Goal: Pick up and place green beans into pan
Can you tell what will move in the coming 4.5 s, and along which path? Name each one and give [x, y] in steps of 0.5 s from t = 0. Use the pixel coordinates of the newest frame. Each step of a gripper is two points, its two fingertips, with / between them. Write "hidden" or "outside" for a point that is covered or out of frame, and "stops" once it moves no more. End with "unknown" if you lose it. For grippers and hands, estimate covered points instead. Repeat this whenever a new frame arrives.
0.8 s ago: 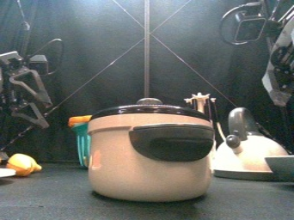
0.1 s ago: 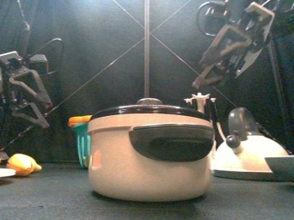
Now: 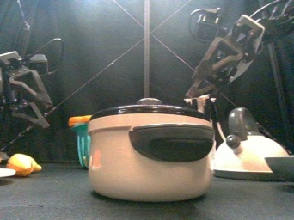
green bean pod: hidden hidden hidden hidden hidden [193, 105] [246, 85] [287, 69] hidden hidden
left gripper: [51, 106]/[48, 127] [57, 96]/[55, 118] stops
right gripper: [193, 78]/[187, 96] [177, 106]/[181, 117] [173, 133]/[183, 141] [174, 144]/[183, 148] [175, 144]/[182, 145] [186, 104]/[192, 105] [238, 87]/[238, 86] [279, 73]/[274, 70] outside outside

